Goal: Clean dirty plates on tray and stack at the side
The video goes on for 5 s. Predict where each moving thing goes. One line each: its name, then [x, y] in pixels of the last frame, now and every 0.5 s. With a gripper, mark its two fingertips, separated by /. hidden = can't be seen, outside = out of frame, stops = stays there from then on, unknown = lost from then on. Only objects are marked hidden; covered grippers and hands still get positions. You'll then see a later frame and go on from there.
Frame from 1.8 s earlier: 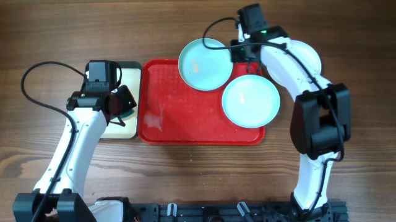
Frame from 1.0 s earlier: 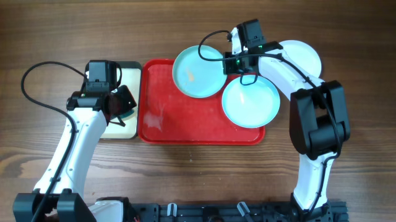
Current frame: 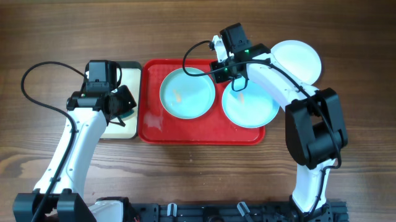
pale green plate: [187, 93] [188, 92] [188, 93] [187, 97] [187, 102] [184, 106] stops
yellow and green sponge: [126, 111] [126, 111] [126, 110] [129, 105] [132, 100] [142, 93] [161, 88] [166, 90] [166, 97] [166, 104] [167, 109]
robot's left gripper: [120, 106]/[120, 106] [120, 106]/[120, 106] [120, 104]/[120, 104] [114, 97]/[114, 97] [118, 99]/[118, 99] [134, 93]/[134, 93] [159, 87]/[159, 87] [165, 88]/[165, 88] [160, 96]/[160, 96] [162, 103]/[162, 103] [163, 111]/[163, 111]
robot's right gripper: [212, 75]/[217, 73] [208, 79]/[214, 77] [213, 82]/[214, 82] [215, 94]/[216, 94] [212, 96]/[212, 96] [210, 97]/[210, 97] [206, 99]/[207, 99] stops

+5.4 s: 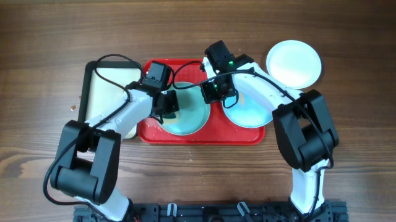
yellow and green sponge: [170, 110] [179, 105] [169, 108] [174, 113] [183, 111] [180, 104] [176, 106] [172, 107] [172, 107] [172, 108] [174, 113]
robot's left gripper: [168, 111]/[168, 111] [181, 109]/[181, 109] [164, 104]/[164, 104] [171, 112]/[171, 112] [184, 111]/[184, 111] [171, 101]/[171, 101] [167, 102]/[167, 102] [167, 103]/[167, 102] [167, 103]/[167, 103] [166, 103]/[167, 103] [170, 112]/[170, 112]

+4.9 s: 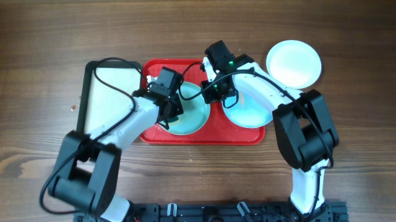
pale green plate: [183, 108] [183, 108] [182, 108] [182, 108] [181, 108] [180, 107] [165, 94] [140, 73] [104, 61] [94, 51] [91, 48]
yellow and green sponge: [173, 113] [177, 110] [157, 109] [121, 111] [114, 115] [106, 118] [102, 121] stops
robot's left gripper: [167, 111]/[167, 111] [182, 112]/[182, 112] [159, 98]/[159, 98] [99, 115]/[99, 115] [94, 117]/[94, 117] [93, 116]/[93, 116] [93, 116]/[93, 116] [88, 117]/[88, 117] [90, 120]/[90, 120] stops
robot's right gripper: [207, 99]/[207, 98] [207, 98]/[207, 98] [206, 99]/[207, 98] [205, 100]/[210, 99] [204, 98]/[208, 97] [204, 99]/[204, 99] [199, 80]/[199, 80] [177, 61]/[177, 61] [129, 45]/[129, 45] [107, 32]/[107, 32] [102, 31]/[102, 31]

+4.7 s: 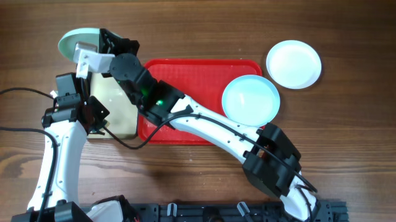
pale green plate: [90, 47] [92, 49] [93, 50] [93, 51] [107, 55] [143, 66] [200, 51] [268, 46] [295, 58] [293, 64] [293, 64]
robot's right gripper: [102, 31]/[102, 31] [102, 31]/[102, 31] [106, 38]/[106, 37] [105, 36]/[105, 36] [121, 43]/[121, 43] [166, 53]/[167, 53] [232, 46]/[232, 46] [299, 48]/[299, 48] [327, 64]/[327, 64] [312, 69]/[326, 77] [284, 88]/[294, 92]

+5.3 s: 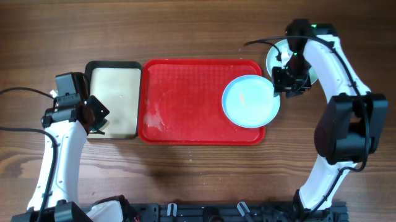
light blue plate: [251, 101] [251, 101] [229, 99] [226, 99] [226, 99] [226, 99] [226, 99] [226, 99] [225, 99] [216, 102] [203, 104]
robot's right gripper: [275, 95]/[285, 96] [276, 102]/[283, 103] [245, 97]/[245, 97] [204, 102]/[204, 102] [202, 104]/[202, 104] [196, 103]/[208, 104] [215, 83]/[227, 84] [244, 85]/[251, 84] [250, 93]/[252, 92] [243, 97]/[245, 97] [227, 102]/[230, 102]

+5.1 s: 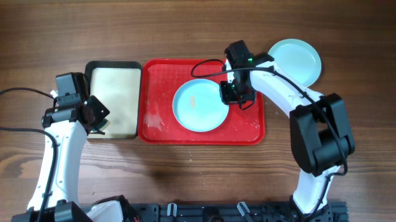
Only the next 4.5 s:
yellow and green sponge: [100, 123] [103, 118] [142, 95] [169, 95] [180, 98] [181, 100] stops
robot's left gripper: [90, 120]/[90, 120] [95, 114]/[95, 114] [136, 94]/[136, 94] [172, 91]/[172, 91] [174, 97]/[174, 97] [177, 99]/[177, 99] stops
robot's right gripper: [224, 101]/[228, 101] [225, 98]/[227, 98] [225, 98]/[227, 97] [223, 98]/[223, 98] [221, 97]/[222, 97] [219, 102]/[224, 101] [230, 90]/[238, 89] [228, 103]/[231, 102] [228, 102]/[228, 102] [228, 102]/[228, 102]

